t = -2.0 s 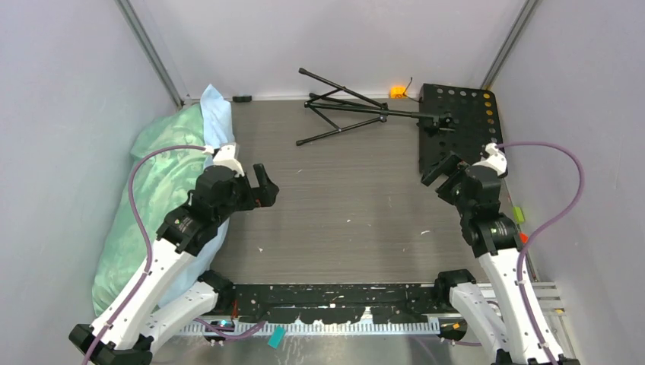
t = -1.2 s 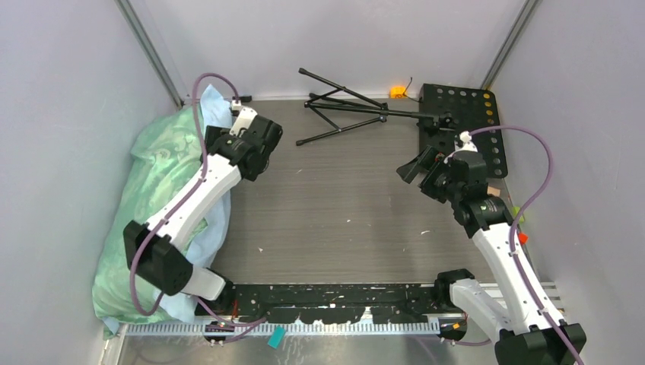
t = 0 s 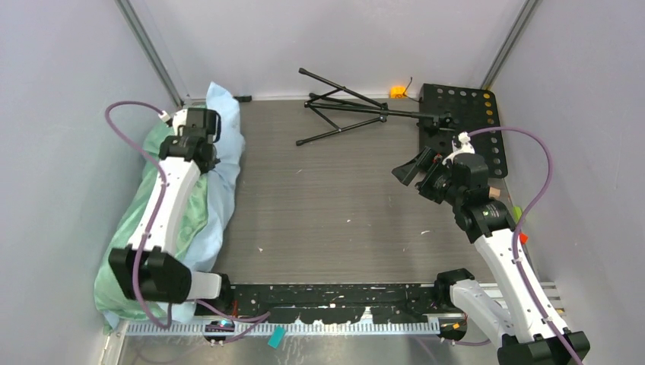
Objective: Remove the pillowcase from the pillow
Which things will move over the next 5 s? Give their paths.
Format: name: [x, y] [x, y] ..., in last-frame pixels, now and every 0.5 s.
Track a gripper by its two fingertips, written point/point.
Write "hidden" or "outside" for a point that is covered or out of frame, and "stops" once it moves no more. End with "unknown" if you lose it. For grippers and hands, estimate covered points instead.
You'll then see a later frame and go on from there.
green and blue pillowcase: [174, 214] [241, 164] [293, 147] [296, 186] [307, 212] [311, 210] [315, 208] [327, 199] [330, 194] stops
robot's left gripper: [201, 169]/[203, 168] [241, 135]/[243, 134] [271, 120]/[272, 119] [264, 138]/[294, 137] [234, 176]/[268, 175] [234, 224]/[264, 214] [231, 231]/[259, 216] [257, 194]/[282, 180] [224, 171]/[254, 159] [229, 250]/[255, 231] [251, 251]/[256, 246]
robot's right gripper: [394, 171]/[415, 183] [395, 171]/[417, 182] [397, 171]/[419, 183] [400, 170]/[422, 182] [383, 175]/[406, 187] [408, 174]/[433, 189] [406, 192]/[406, 192] [425, 176]/[425, 176] [414, 171]/[414, 171] [408, 168]/[409, 168] [414, 169]/[414, 169]

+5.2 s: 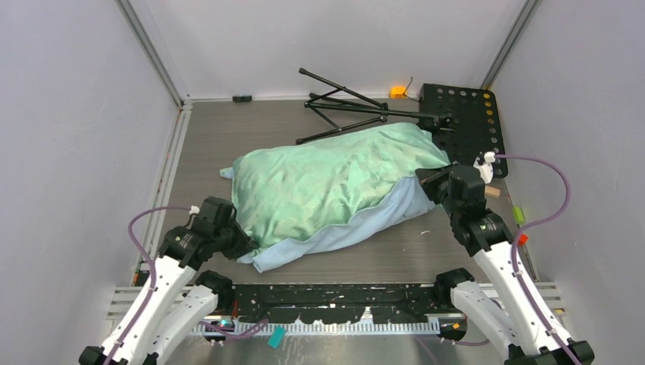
green and blue pillowcase: [334, 193] [335, 168] [313, 176] [312, 173] [311, 165] [302, 162] [295, 156] [279, 163] [270, 166] stops
robot's left gripper: [256, 246]/[257, 245] [222, 165]/[223, 165] [173, 115]/[174, 115] [208, 123]/[208, 123] [227, 114]/[252, 99] [202, 118]/[230, 98] [213, 147]/[239, 127] [247, 156]/[276, 148] [288, 163]/[317, 174] [312, 159]/[338, 178] [316, 158]/[340, 176]
robot's right gripper: [418, 171]/[418, 171] [445, 146]/[445, 146] [433, 129]/[433, 130] [406, 123]/[406, 124] [417, 92]/[432, 114] [417, 111]/[433, 131] [384, 148]/[402, 164] [327, 184]/[348, 188] [366, 185]/[390, 189] [368, 194]/[391, 195] [364, 188]/[386, 190]

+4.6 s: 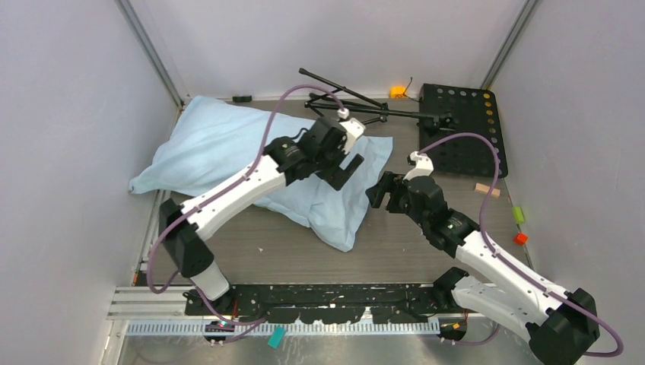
robot's left gripper: [318, 157]/[343, 178] [310, 158]/[334, 173] [308, 163]/[321, 167] [289, 161]/[309, 167] [278, 162]/[294, 167] [290, 165]/[293, 166] [288, 162]/[289, 162] [281, 161]/[282, 161] [282, 168]/[285, 169] [313, 164]/[341, 177] [309, 175]/[336, 188]
robot's right gripper: [367, 191]/[390, 193] [364, 189]/[385, 190] [344, 181]/[365, 182] [325, 170]/[341, 172] [347, 187]/[361, 189] [330, 156]/[351, 156] [343, 177]/[345, 177] [361, 197]/[361, 197] [358, 204]/[358, 204] stops

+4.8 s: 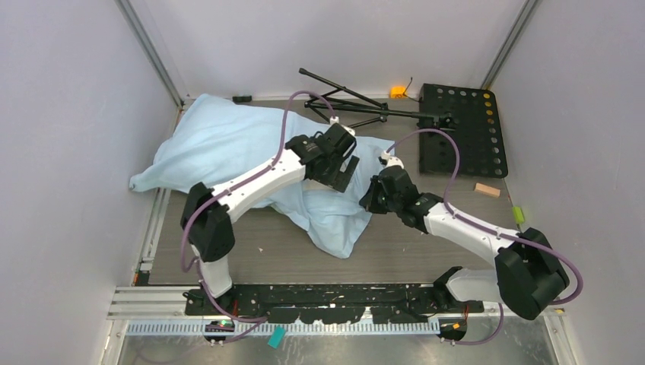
white pillow: [272, 165] [269, 162] [267, 158] [264, 155] [265, 157] [267, 158] stops
robot's left gripper: [312, 173]/[341, 186] [315, 175]/[316, 175] [304, 153]/[305, 154] [301, 158]/[303, 158] [315, 162]/[316, 162] [317, 163]/[318, 163] [319, 154]/[320, 154] [313, 148]/[314, 148] [315, 157]/[316, 157] stops
robot's right gripper: [361, 203]/[361, 203] [362, 206]/[362, 206] [363, 203]/[363, 203] [360, 204]/[364, 205] [340, 179]/[359, 184] [337, 201]/[354, 207] [341, 216]/[345, 217] [340, 215]/[342, 215] [340, 216]/[344, 216] [337, 224]/[342, 222] [337, 213]/[346, 208]

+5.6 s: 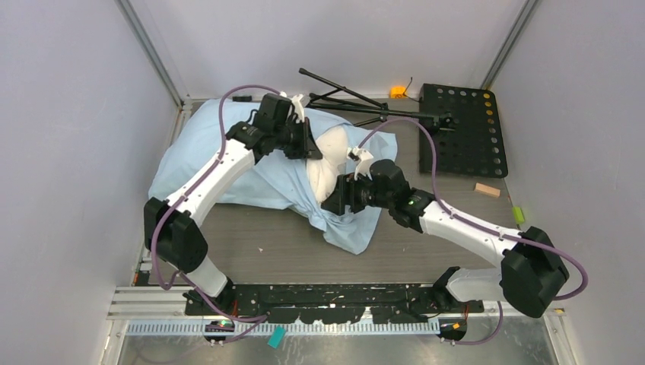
green and blue pillowcase: [275, 167] [283, 166] [283, 170] [283, 175] [279, 176] [270, 179] [270, 184] [277, 184] stops
white pillow: [272, 160] [280, 159] [276, 164] [269, 170] [271, 172] [285, 172] [301, 169] [301, 171] [292, 181] [292, 181] [298, 180]
robot's left gripper: [321, 156]/[322, 156] [326, 147]/[327, 147] [314, 153]/[315, 153] [308, 166]/[308, 166] [303, 172]/[304, 172] [303, 172]/[304, 172] [330, 143]/[330, 143] [328, 141]/[334, 141] [319, 144]/[345, 156] [327, 164]/[350, 176] [314, 159]/[318, 160]
robot's right gripper: [322, 206]/[336, 201] [321, 222]/[335, 216] [337, 210]/[356, 204] [343, 182]/[367, 177] [359, 159]/[378, 160] [373, 162]/[388, 167] [357, 160]/[369, 167] [381, 147]/[401, 161] [389, 157]/[410, 171] [361, 195]/[380, 205] [369, 193]/[370, 193]

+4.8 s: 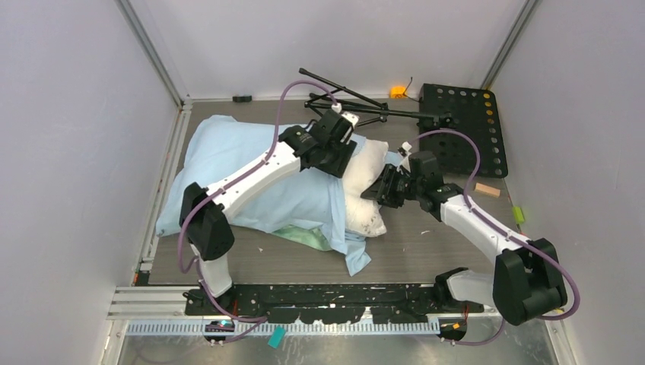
green and blue pillowcase: [273, 187] [277, 186] [282, 189] [282, 174] [288, 168] [279, 159] [282, 157] [286, 159] [285, 159] [282, 155] [281, 168]
white pillow: [291, 181] [308, 176] [312, 175] [307, 162] [322, 155] [330, 152] [336, 153] [338, 156] [336, 157] [334, 152] [338, 162]
robot's left gripper: [327, 165]/[341, 171] [275, 151]/[277, 151] [293, 157]/[316, 161] [314, 216]/[339, 223] [288, 199]/[289, 199] [256, 159]/[256, 159] [276, 101]/[277, 101] [288, 108]/[289, 108] [284, 110]/[285, 110] [263, 102]/[264, 102] [258, 114]/[266, 110]
robot's right gripper: [362, 196]/[369, 199] [384, 185]/[385, 185] [379, 175]/[379, 175] [369, 148]/[369, 149] [392, 137]/[392, 137] [416, 139]/[417, 139] [419, 138]/[421, 140] [392, 136]/[421, 136] [351, 165]/[377, 150] [368, 147]/[368, 147] [377, 135]/[378, 135]

